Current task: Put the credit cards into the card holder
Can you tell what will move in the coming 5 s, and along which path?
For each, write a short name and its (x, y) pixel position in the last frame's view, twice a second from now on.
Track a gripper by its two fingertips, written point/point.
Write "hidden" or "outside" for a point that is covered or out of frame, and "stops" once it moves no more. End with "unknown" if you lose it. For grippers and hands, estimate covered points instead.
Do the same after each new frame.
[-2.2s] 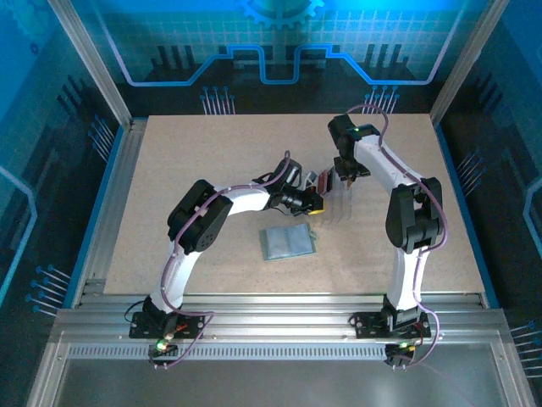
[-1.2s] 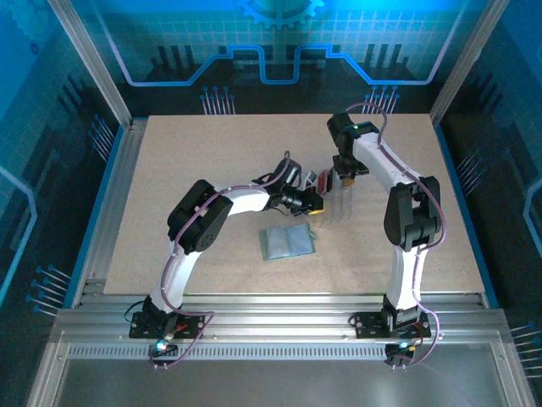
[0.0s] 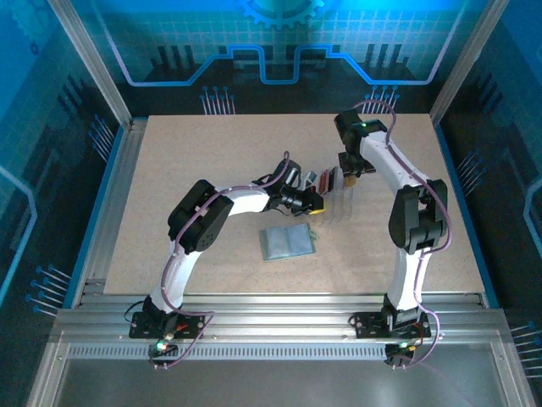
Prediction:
robot's right gripper: (352, 173)/(365, 171) (350, 175)/(364, 173) (350, 175)/(363, 175) (356, 173)/(368, 173) (359, 172)/(366, 172) (361, 170)/(364, 170) (360, 169)/(360, 169) (357, 166)/(357, 166) (357, 167)/(357, 167) (359, 169)/(362, 169) (364, 170)/(364, 170)

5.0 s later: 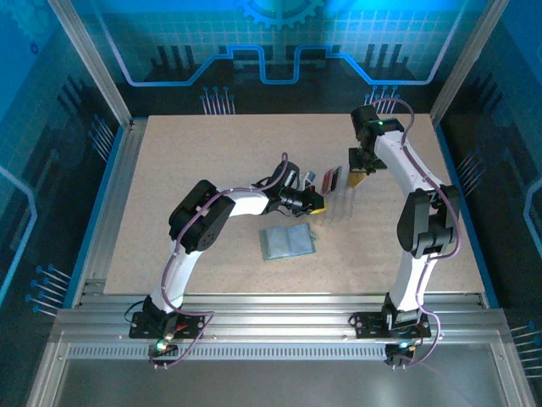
gold credit card: (357, 176) (356, 176) (353, 178) (352, 187) (351, 200) (349, 202) (348, 202) (343, 197) (326, 188) (289, 212) (288, 220)
robot's left gripper: (324, 208)/(324, 208) (324, 208)/(324, 208) (324, 208)/(324, 208) (324, 208)/(324, 208) (324, 208)/(324, 208) (324, 208)/(324, 208) (324, 208)/(324, 208) (311, 213)/(313, 211) (284, 202)/(292, 199) (240, 246)/(256, 243) (254, 237)/(271, 235)
robot's right gripper: (364, 170)/(364, 170) (363, 170)/(363, 170) (356, 170)/(356, 170) (358, 174)/(358, 174) (354, 192)/(354, 192) (351, 194)/(354, 194) (350, 199)/(351, 199) (349, 191)/(349, 191) (334, 188)/(334, 188) (293, 211)/(293, 211) (291, 220)/(291, 220)

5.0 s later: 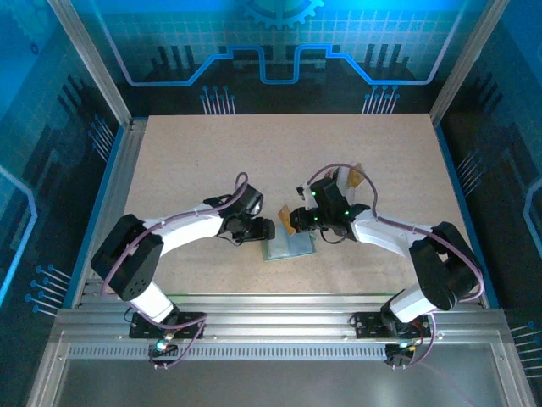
gold credit card: (288, 220) (292, 226) (288, 227) (285, 228) (283, 229) (283, 228) (287, 226) (287, 227) (286, 228) (287, 232) (290, 237)
robot's left gripper: (254, 237)/(270, 236) (254, 240)/(267, 240) (254, 241)/(263, 241) (254, 241)/(263, 241) (256, 235)/(264, 235) (268, 239)/(271, 239) stops
robot's right gripper: (291, 219)/(291, 219) (297, 226)/(297, 226) (292, 226)/(292, 226) (289, 228)/(289, 228) (288, 229)/(288, 229) (286, 229)/(286, 229) (292, 225)/(292, 225) (291, 227)/(291, 227) (290, 228)/(290, 228) (291, 232)/(291, 232) (294, 238)/(294, 238)

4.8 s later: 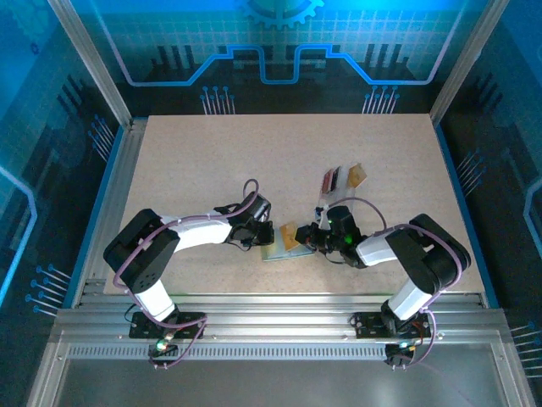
gold credit card: (290, 236) (290, 240) (293, 246) (297, 252) (295, 249) (291, 242) (286, 238) (281, 237) stops
robot's left gripper: (268, 240)/(270, 240) (268, 240)/(270, 240) (268, 240)/(270, 240) (268, 240)/(270, 240) (268, 240)/(270, 240) (268, 240)/(270, 240) (268, 240)/(270, 240) (266, 240)/(268, 240) (255, 247)/(260, 247) stops
robot's right gripper: (294, 236)/(294, 236) (294, 240)/(294, 240) (298, 247)/(298, 247) (301, 252)/(301, 252) (298, 250)/(298, 250) (294, 241)/(294, 241) (289, 238)/(289, 238) stops

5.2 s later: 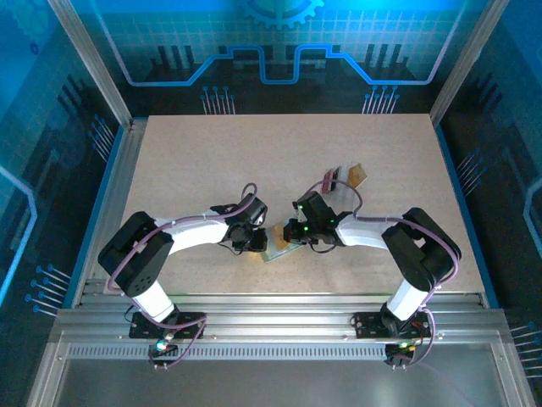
gold credit card: (279, 236) (279, 235) (279, 233) (280, 234) (277, 234) (276, 235) (278, 239) (279, 244) stops
robot's right gripper: (285, 236)/(285, 236) (286, 233)/(286, 233) (287, 231)/(287, 231) (287, 232)/(287, 232) (283, 234)/(283, 234) (277, 235)/(279, 235) (271, 242)/(280, 240) (271, 248)/(282, 246) (277, 239)/(286, 239) stops

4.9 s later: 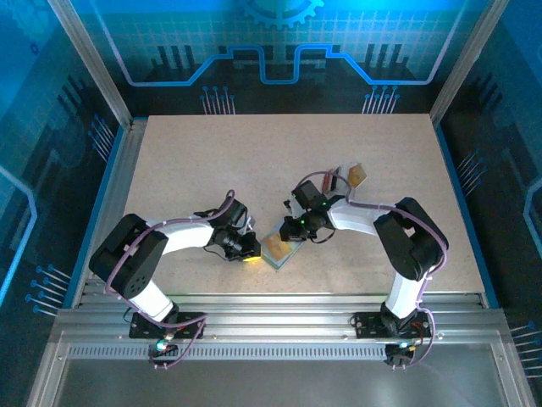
green card holder with clear sleeves: (282, 242) (278, 237) (277, 236) (274, 234) (276, 235) (277, 236) (279, 237) (278, 237) (277, 237) stops
robot's left gripper: (258, 257)/(259, 257) (258, 257)/(259, 257) (257, 257)/(259, 257) (257, 257)/(259, 257) (257, 257)/(259, 257) (257, 257)/(259, 256) (257, 257)/(259, 256) (257, 257)/(258, 256) (257, 256)/(259, 256) (256, 257)/(259, 256) (242, 243)/(252, 240)
robot's right gripper: (282, 239)/(283, 239) (277, 236)/(277, 236) (270, 238)/(274, 237) (264, 237)/(273, 233) (278, 213)/(291, 210) (275, 219)/(288, 213) (282, 214)/(295, 206) (288, 210)/(288, 210) (266, 235)/(266, 235) (264, 257)/(264, 257) (260, 253)/(262, 253)

